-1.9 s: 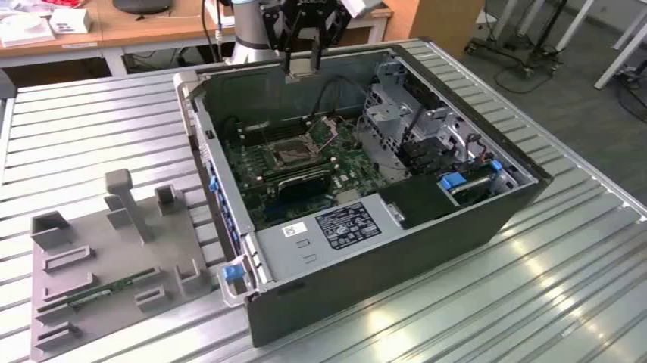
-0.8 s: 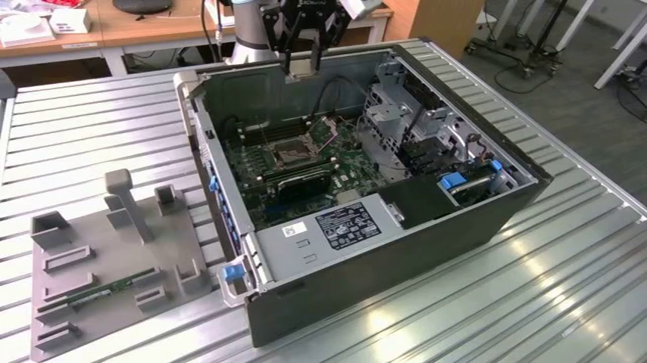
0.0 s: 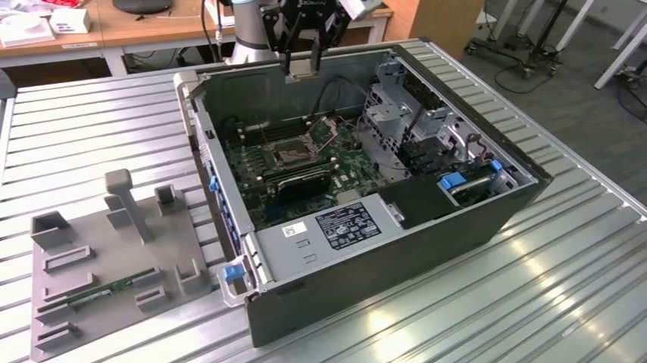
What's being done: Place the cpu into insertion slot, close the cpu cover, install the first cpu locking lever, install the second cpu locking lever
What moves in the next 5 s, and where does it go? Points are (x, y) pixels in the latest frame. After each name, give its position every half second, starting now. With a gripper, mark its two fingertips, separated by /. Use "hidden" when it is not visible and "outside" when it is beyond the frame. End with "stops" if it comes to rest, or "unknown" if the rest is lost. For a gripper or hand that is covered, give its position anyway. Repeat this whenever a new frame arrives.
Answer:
square silver CPU: (301, 71) (301, 72) (301, 74) (300, 75) (300, 77) (300, 78) (300, 80) (300, 82) (300, 84) stops
gripper: (311, 76)/(287, 80) (311, 77)/(287, 81) (311, 80)/(287, 84) (311, 81)/(287, 85) (311, 81)/(287, 85) (311, 81)/(287, 85) (311, 84)/(286, 88) (310, 88)/(286, 92) (310, 90)/(286, 94) stops

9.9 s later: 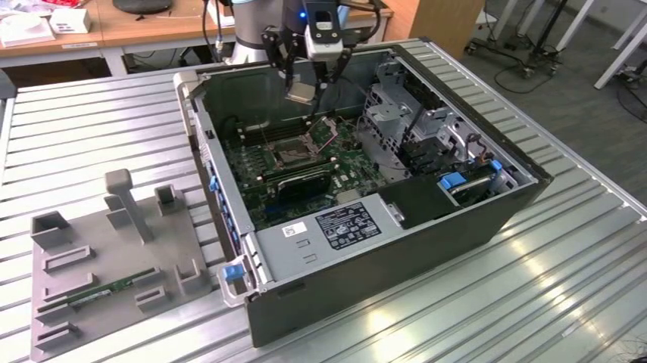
gripper: (316, 103)/(292, 97) (316, 104)/(293, 96) (317, 105)/(294, 96) (317, 106)/(296, 96) (317, 107)/(297, 96) (317, 108)/(299, 96) (317, 110)/(300, 96) (317, 111)/(302, 96) stops

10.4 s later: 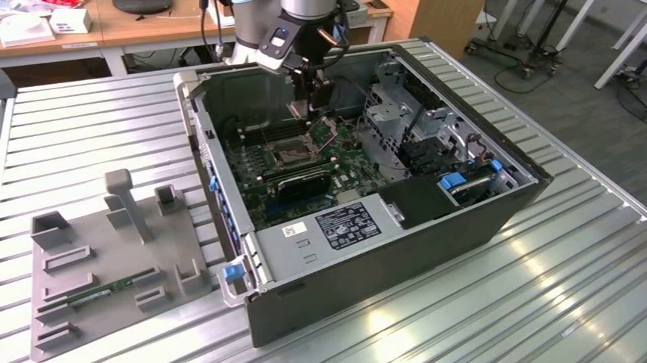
square silver CPU: (300, 110) (300, 111) (300, 112) (299, 112) (299, 113) (299, 115) (298, 117) (298, 119) (298, 123) (297, 127) (296, 131)
gripper: (313, 124)/(302, 108) (313, 124)/(302, 109) (313, 125)/(302, 110) (313, 126)/(302, 110) (313, 126)/(302, 111) (313, 126)/(302, 111) (312, 128)/(302, 113) (312, 132)/(302, 116) (311, 136)/(301, 120) (310, 139)/(300, 124) (308, 143)/(299, 128)

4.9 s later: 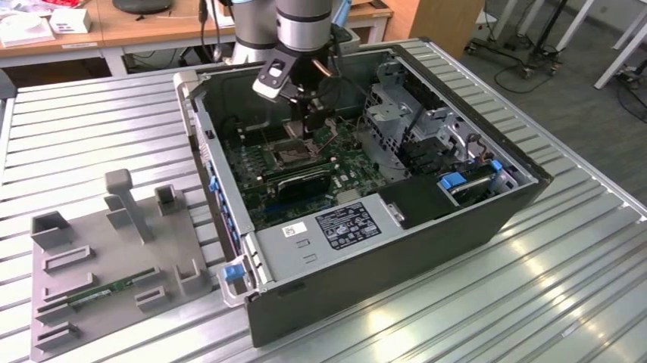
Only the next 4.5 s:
square silver CPU: (296, 130) (296, 133) (295, 136) (295, 139) (294, 142) (294, 144) (293, 146) stops
gripper: (309, 142)/(299, 127) (307, 146)/(298, 130) (306, 149)/(297, 133) (305, 152)/(296, 137) (305, 153)/(296, 138) (304, 154)/(295, 138) (303, 155)/(294, 140) (303, 158)/(294, 142) stops

